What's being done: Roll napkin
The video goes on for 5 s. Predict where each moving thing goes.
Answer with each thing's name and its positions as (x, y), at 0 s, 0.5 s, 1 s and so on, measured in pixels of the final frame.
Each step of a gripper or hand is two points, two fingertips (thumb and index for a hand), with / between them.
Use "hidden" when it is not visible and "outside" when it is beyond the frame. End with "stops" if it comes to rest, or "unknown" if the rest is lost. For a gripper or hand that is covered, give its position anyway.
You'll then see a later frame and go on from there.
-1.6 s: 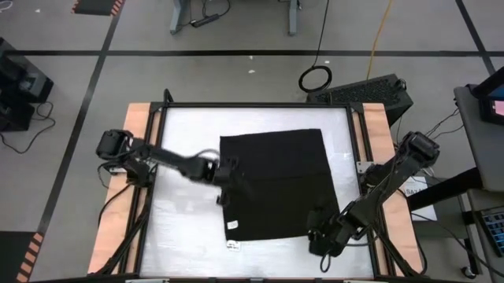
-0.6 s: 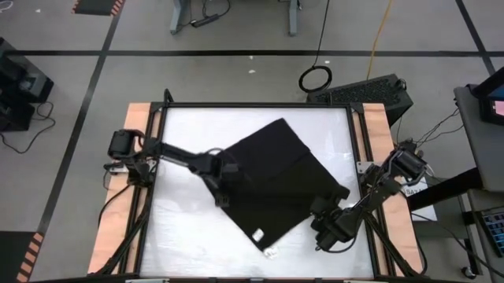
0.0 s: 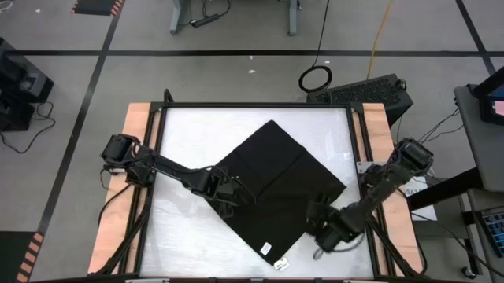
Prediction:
robot's left gripper: (234, 185)/(236, 199) (243, 211)/(239, 225) (247, 220)/(242, 235) (248, 220)/(243, 234) (249, 218)/(244, 233) (251, 216)/(247, 231) (253, 213)/(250, 227) (253, 213)/(250, 227) (255, 209)/(253, 223) (257, 214)/(253, 229) (261, 223)/(255, 238)
robot's right gripper: (306, 208)/(310, 198) (286, 272)/(284, 259) (281, 275)/(281, 266) (284, 266)/(284, 258) (286, 253)/(286, 253) (289, 276)/(288, 269) (281, 276)/(283, 261) (285, 267)/(285, 266) (291, 269)/(292, 264) (283, 272)/(283, 261) (284, 273)/(285, 262)

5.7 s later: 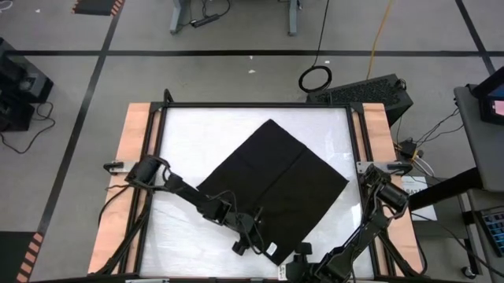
robot's left gripper: (269, 231)/(262, 245) (270, 229)/(264, 243) (270, 229)/(264, 243) (269, 229)/(263, 243) (269, 230)/(263, 244) (269, 230)/(263, 244) (270, 225)/(264, 239) (270, 223)/(264, 238) (265, 226)/(260, 240) (260, 220)/(254, 234) (259, 218)/(254, 232)
robot's right gripper: (288, 278)/(288, 267) (283, 280)/(282, 270) outside/(278, 275) outside/(280, 274) (284, 274)/(284, 274) (285, 264)/(285, 264) (285, 257)/(285, 257) (281, 251)/(281, 251) (280, 243)/(280, 242) (278, 239)/(276, 231) (273, 265)/(271, 257)

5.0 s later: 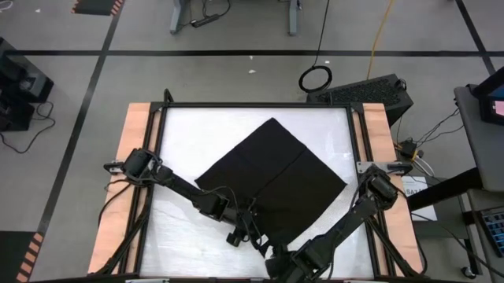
black cloth napkin: (271, 186) (271, 186) (270, 186) (269, 186) (266, 191) (263, 195) (263, 196) (263, 196) (261, 192) (256, 184) (254, 180)
human hand: outside outside outside outside outside outside (229, 17)/(232, 23) (166, 13)/(170, 18) (145, 24)/(149, 30) outside outside
robot's left gripper: (259, 218)/(254, 232) (258, 222)/(252, 236) (257, 224)/(251, 238) (256, 222)/(249, 237) (248, 225)/(239, 241) (249, 227)/(239, 244) (250, 243)/(238, 260) (250, 244)/(238, 260) (239, 223)/(228, 237) (229, 203)/(218, 218) (217, 215)/(207, 232)
robot's right gripper: (273, 265)/(271, 257) (269, 256)/(268, 251) (269, 257)/(267, 248) (275, 264)/(273, 253) outside/(267, 279) (270, 279)/(270, 272) (296, 250)/(296, 244) (278, 249)/(277, 242) (271, 232)/(270, 226) (276, 224)/(276, 217) (300, 223)/(299, 217)

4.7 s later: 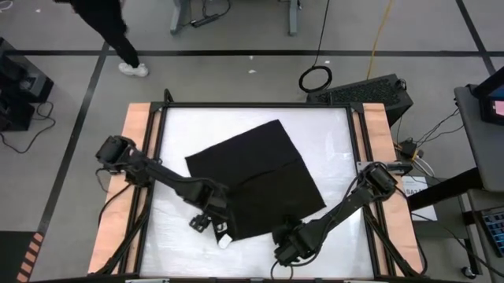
robot's left gripper: (221, 204)/(211, 219) (220, 230)/(210, 248) (224, 235)/(213, 250) (230, 234)/(222, 244) (226, 240)/(225, 241) (223, 243)/(223, 243) (217, 248)/(217, 248) (216, 250)/(216, 250) (215, 253)/(215, 253) (208, 225)/(208, 225) (203, 182)/(203, 182)
robot's right gripper: (287, 224)/(286, 218) (302, 223)/(301, 217) (317, 220)/(318, 214) (322, 217)/(323, 211) (321, 209)/(322, 203) (318, 211)/(319, 203) (320, 214)/(322, 205) (319, 210)/(320, 204) (316, 220)/(316, 220) (310, 212)/(310, 212) (299, 168)/(299, 168)

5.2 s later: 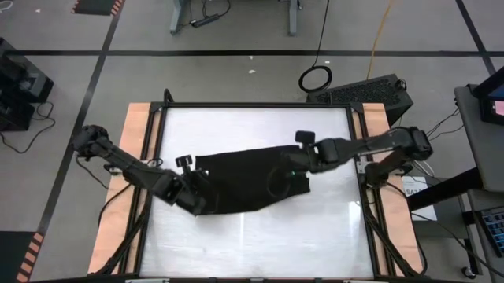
black cloth napkin: (251, 180) (249, 174) (249, 170) (249, 168) (249, 165) (249, 161) (247, 160) (246, 160) (246, 160) (246, 159) (247, 156)
robot's left gripper: (203, 175)/(203, 175) (199, 159)/(199, 159) (201, 154)/(201, 154) (199, 152)/(200, 153) (199, 148)/(199, 149) (196, 146)/(196, 147) (193, 148)/(193, 149) (190, 148)/(191, 149) (191, 147)/(196, 156) (206, 169)/(209, 179) (208, 156)/(208, 166)
robot's right gripper: (291, 158)/(292, 158) (293, 150)/(293, 150) (294, 143)/(294, 143) (293, 139)/(293, 139) (290, 128)/(290, 128) (286, 127)/(286, 127) (286, 121)/(286, 121) (281, 127)/(281, 125) (280, 132)/(282, 125) (277, 147)/(278, 141) (296, 177)/(298, 172)

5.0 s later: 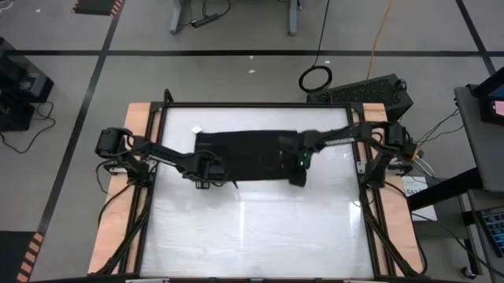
black cloth napkin: (247, 156) (248, 156) (249, 157) (250, 161) (253, 168) (255, 175) (255, 176) (255, 176) (254, 179) (253, 183) (253, 183)
robot's left gripper: (208, 156)/(208, 166) (214, 143)/(214, 152) (227, 164)/(229, 174) (227, 162)/(228, 172) (231, 154)/(228, 163) (237, 147)/(235, 156) (245, 187)/(242, 198) (249, 197)/(246, 207) (238, 199)/(233, 208) (236, 207)/(230, 217) (224, 216)/(218, 225)
robot's right gripper: (296, 177)/(298, 172) (281, 200)/(281, 195) (284, 157)/(286, 152) (292, 166)/(294, 162) (282, 202)/(284, 198) (269, 220)/(270, 215) (278, 205)/(279, 199) (282, 207)/(283, 201) (272, 226)/(272, 220) (272, 232)/(272, 225) (271, 246)/(268, 237)

